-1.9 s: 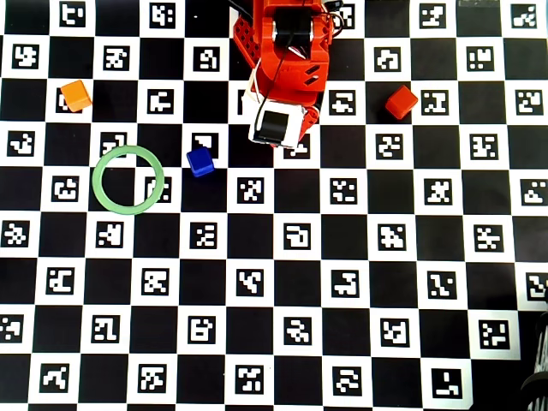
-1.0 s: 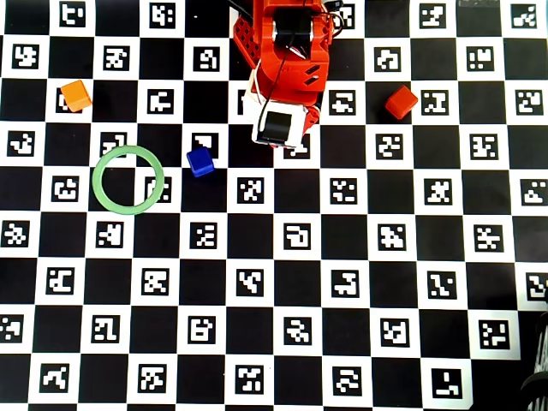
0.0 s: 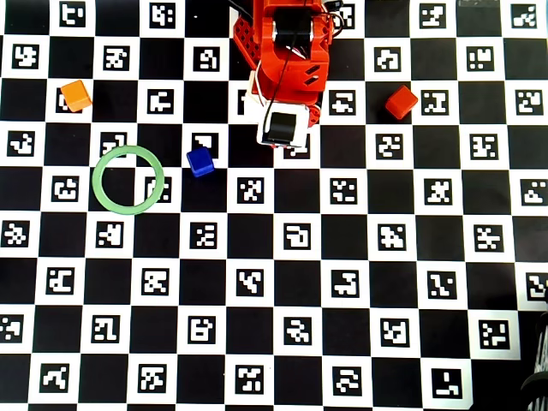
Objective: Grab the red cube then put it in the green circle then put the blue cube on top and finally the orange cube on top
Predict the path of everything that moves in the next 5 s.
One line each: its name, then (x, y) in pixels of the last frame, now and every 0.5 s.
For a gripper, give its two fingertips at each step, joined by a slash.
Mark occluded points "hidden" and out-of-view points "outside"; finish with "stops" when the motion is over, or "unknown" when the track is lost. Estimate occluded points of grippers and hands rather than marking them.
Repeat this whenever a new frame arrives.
red robot gripper: (278, 147)/(273, 146) (278, 147)/(273, 146) (284, 155)/(277, 154) (304, 144)/(297, 139) (369, 140)/(351, 120) (414, 133)/(391, 100) (453, 124)/(427, 81) (436, 124)/(414, 79) (433, 131)/(411, 83) (432, 131)/(408, 83) (429, 130)/(407, 83)

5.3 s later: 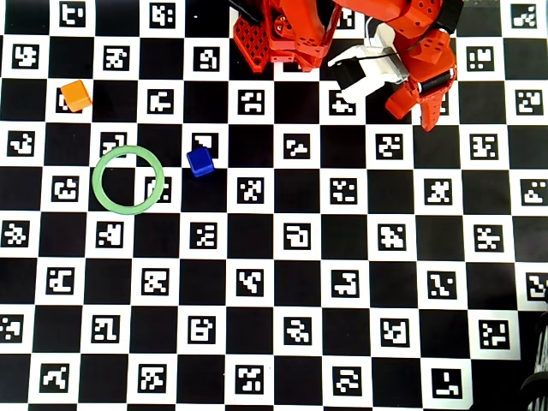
red cube: (401, 102) (401, 102) (401, 102) (401, 102) (401, 102) (401, 102) (405, 107) (378, 134) hidden (169, 162) (155, 164)
red robot gripper: (427, 130)/(406, 83) (422, 136)/(400, 89) (421, 138)/(396, 92) (423, 136)/(395, 92) (417, 129)/(393, 92) (407, 117)/(393, 92) (412, 124)/(397, 98) (386, 152)/(372, 125) (296, 180)/(289, 151) (185, 182)/(186, 152) (150, 184)/(153, 154)

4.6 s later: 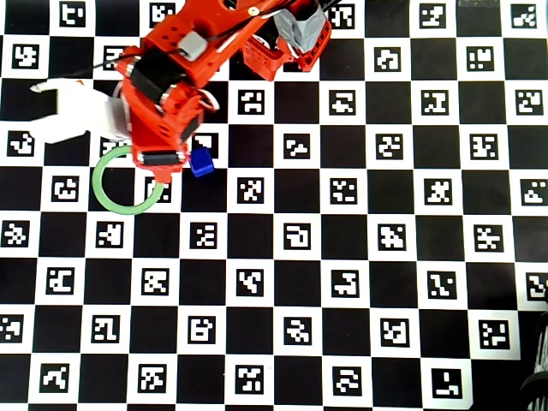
red cube: (169, 162) (152, 165) (135, 168) (126, 172) (126, 173) (125, 173) (125, 174) stops
red robot gripper: (164, 181)/(166, 152) (146, 184)/(150, 155) (129, 188)/(133, 159) (119, 192)/(124, 162) (120, 194)/(125, 164) (118, 193)/(123, 164) (118, 194)/(123, 164) stops

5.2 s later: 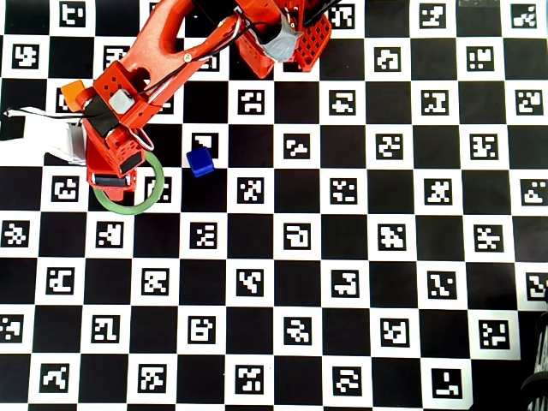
red robot gripper: (116, 199)/(123, 167) (120, 212)/(125, 165) (118, 227)/(123, 163) (105, 222)/(112, 156) (130, 203)/(133, 142) (188, 202)/(186, 140) (208, 204)/(201, 144) (207, 203)/(201, 144) (205, 206)/(199, 147) (205, 209)/(199, 149) (210, 209)/(198, 149)

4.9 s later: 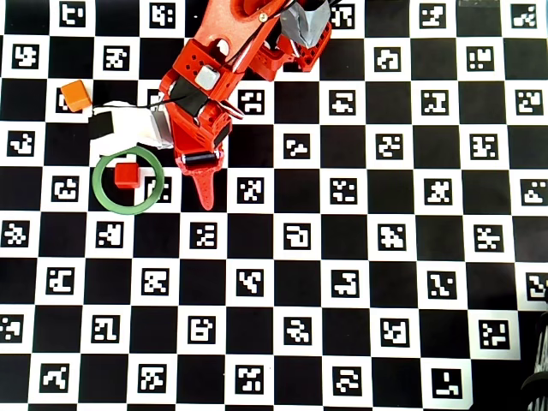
red robot gripper: (209, 209)/(199, 149) (216, 209)/(198, 149) (215, 211)/(197, 149) (211, 194)/(199, 149) (205, 178)/(199, 149) (197, 180)/(191, 150) (180, 181)/(176, 150) (150, 182)/(149, 151) (121, 182)/(122, 152) (120, 187)/(122, 156) (121, 190)/(123, 159)

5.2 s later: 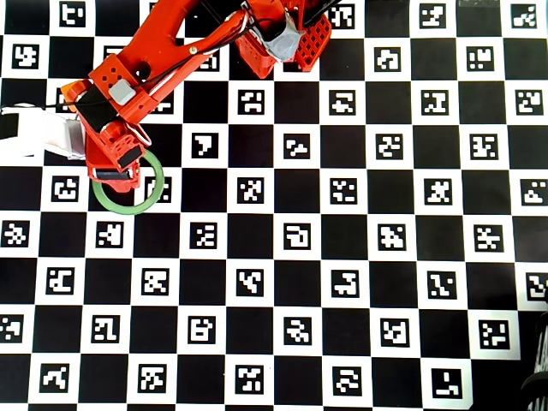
red robot gripper: (122, 191)/(124, 160) (122, 192)/(125, 161) (122, 193)/(124, 161) (122, 198)/(125, 161) (122, 203)/(125, 160) (123, 217)/(126, 159) (128, 218)/(129, 154) (130, 205)/(132, 141) (121, 189)/(125, 125) (98, 164)/(103, 101) (81, 145)/(84, 85)

